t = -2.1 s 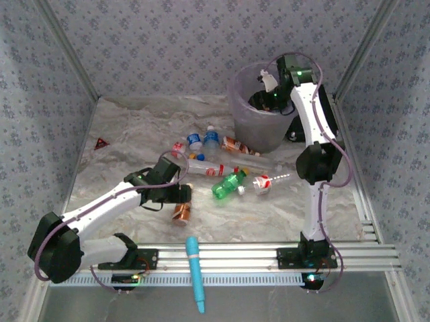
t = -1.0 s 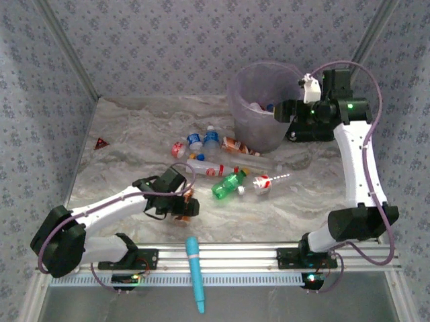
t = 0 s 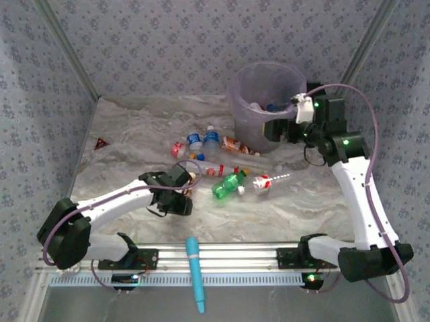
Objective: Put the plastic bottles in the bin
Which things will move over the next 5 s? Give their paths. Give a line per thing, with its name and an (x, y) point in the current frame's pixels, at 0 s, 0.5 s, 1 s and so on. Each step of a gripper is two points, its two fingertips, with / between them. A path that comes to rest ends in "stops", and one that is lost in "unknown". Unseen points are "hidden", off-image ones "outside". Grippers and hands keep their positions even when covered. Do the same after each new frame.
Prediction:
brown bottle with cream cap: (186, 196) (195, 154) (204, 146) (210, 143) (226, 131) (257, 95) (258, 96) (259, 97) (259, 98) hidden hidden
robot's left gripper: (173, 209)/(187, 211) (189, 168)/(201, 169) (203, 161)/(213, 164) (206, 163)/(215, 166) (193, 163)/(212, 166) (181, 175)/(201, 172) (171, 184)/(191, 176) (168, 187)/(187, 178) (167, 188)/(185, 178) (167, 189)/(186, 179) (170, 185)/(187, 173)
robot's right gripper: (266, 127)/(289, 126) (217, 142)/(237, 137) (202, 135)/(216, 133) (202, 130)/(208, 129) (216, 116)/(222, 115) (255, 76)/(263, 75) (280, 51)/(288, 51) (261, 75)/(269, 75) (250, 95)/(256, 95) (245, 99)/(256, 99) (256, 85)/(270, 85)

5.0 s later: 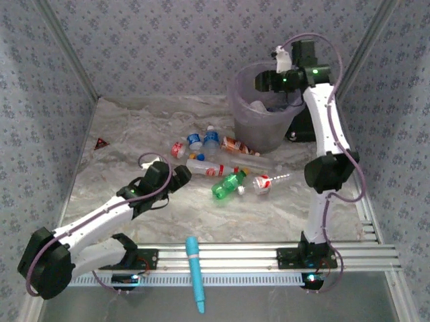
clear bottle with red label and yellow cap: (178, 150) (178, 150) (178, 150) (175, 144) (172, 139) (176, 137) (192, 139) (208, 142) (226, 123) (255, 94) (271, 80)
robot's left gripper: (170, 185)/(187, 173) (164, 173)/(178, 157) (158, 160)/(169, 141) (166, 153)/(174, 138) (167, 150)/(172, 138) (164, 127)/(170, 117) (200, 141)/(206, 134) (203, 135)/(207, 127) (201, 137)/(208, 124) (179, 144)/(189, 129) (181, 175)/(193, 161)
robot's right gripper: (257, 84)/(271, 84) (278, 94)/(295, 94) (280, 124)/(296, 124) (283, 124)/(301, 124) (283, 125)/(300, 125) (232, 138)/(246, 131) (207, 153)/(225, 144) (201, 151)/(217, 144) (204, 148)/(216, 143) (233, 116)/(245, 112) (266, 75)/(279, 74)

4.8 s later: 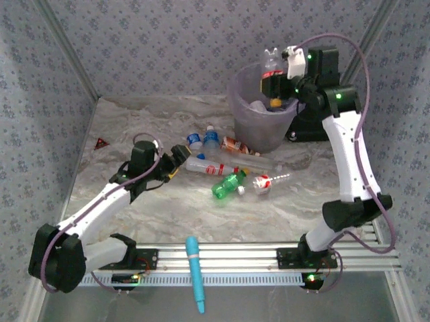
clear bottle with red label and yellow cap: (273, 76) (269, 86) (266, 96) (263, 105) (263, 107) (262, 107) (262, 107) (262, 107) (262, 107) hidden (262, 107)
clear bottle with red cap: (210, 168) (210, 168) (210, 168) (210, 168) (210, 168) (210, 168) (210, 168) (205, 162) (196, 154) (197, 153) (203, 153)
robot's left gripper: (178, 168)/(189, 153) (180, 179)/(191, 165) (179, 178)/(190, 164) (179, 180)/(191, 164) (182, 180)/(193, 162) (189, 181)/(195, 165) (196, 171)/(200, 156) (195, 169)/(198, 160) (170, 149)/(174, 140) (182, 147)/(187, 142) (190, 143)/(195, 138)
robot's right gripper: (263, 84)/(277, 82) (260, 86)/(273, 85) (256, 108)/(267, 108) (253, 105)/(270, 104) (262, 87)/(285, 85) (259, 118)/(283, 115) (263, 131)/(287, 128) (265, 134)/(289, 131) (237, 147)/(257, 134) (203, 158)/(214, 145) (196, 162)/(206, 152)

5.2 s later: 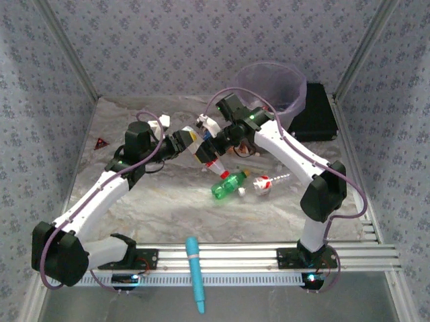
clear bottle with red cap: (204, 152) (207, 149) (224, 129) (242, 110) (259, 90) (256, 96) stops
robot's left gripper: (190, 143)/(195, 138) (184, 142)/(195, 131) (171, 146)/(186, 137) (166, 153)/(182, 143) (163, 154)/(178, 144) (165, 155)/(180, 145) (165, 157)/(181, 146) (165, 159)/(181, 148) (169, 157)/(185, 144) (180, 149)/(194, 138) (187, 152)/(199, 142)
robot's right gripper: (197, 159)/(205, 152) (200, 154)/(206, 149) (231, 107)/(240, 104) (263, 68)/(273, 68) (254, 96)/(263, 96) (248, 105)/(261, 104) (252, 95)/(268, 94) (254, 96)/(262, 95) (256, 82)/(272, 81) (267, 108)/(286, 107) (268, 129)/(286, 128)

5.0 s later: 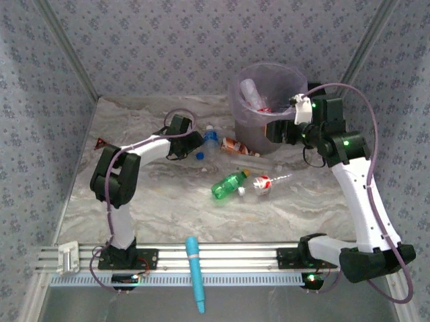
clear bottle with blue label and blue cap: (195, 141) (192, 140) (188, 134) (193, 131) (204, 133) (209, 129) (225, 114) (265, 91) (280, 92) (278, 102) (278, 104)
robot's left gripper: (187, 152)/(199, 142) (189, 153)/(200, 145) (186, 148)/(195, 142) (190, 144)/(199, 143) (201, 144)/(209, 147) (204, 145)/(212, 148) (198, 145)/(215, 151) (192, 155)/(209, 157) (192, 160)/(210, 161) (193, 159)/(211, 160) (195, 163)/(212, 166)
robot's right gripper: (268, 129)/(286, 128) (268, 130)/(286, 129) (262, 130)/(279, 128) (221, 122)/(238, 117) (199, 124)/(216, 123) (201, 123)/(211, 122) (224, 95)/(237, 92) (279, 60)/(295, 59) (276, 86)/(290, 85) (271, 104)/(286, 102) (269, 92)/(292, 90)

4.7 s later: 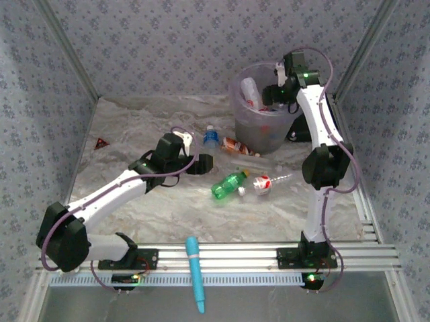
green bottle with yellow cap: (229, 185) (229, 185) (230, 185) (230, 184) (229, 182) (225, 175) (221, 164) (221, 160) (224, 157) (245, 117) (269, 80)
robot's left gripper: (194, 159)/(211, 161) (198, 166)/(216, 172) (210, 176)/(226, 187) (215, 186)/(227, 198) (217, 188)/(225, 195) (210, 178)/(220, 186) (208, 172)/(219, 178) (213, 169)/(223, 175) (211, 168)/(225, 176) (202, 161)/(221, 173) (193, 165)/(214, 173)
robot's right gripper: (268, 100)/(288, 98) (271, 85)/(297, 84) (277, 108)/(302, 109) (277, 140)/(300, 144) (276, 148)/(297, 156) (267, 151)/(288, 157) (227, 154)/(246, 155) (217, 151)/(228, 153) (220, 151)/(229, 153) (237, 112)/(248, 111) (277, 63)/(293, 63)

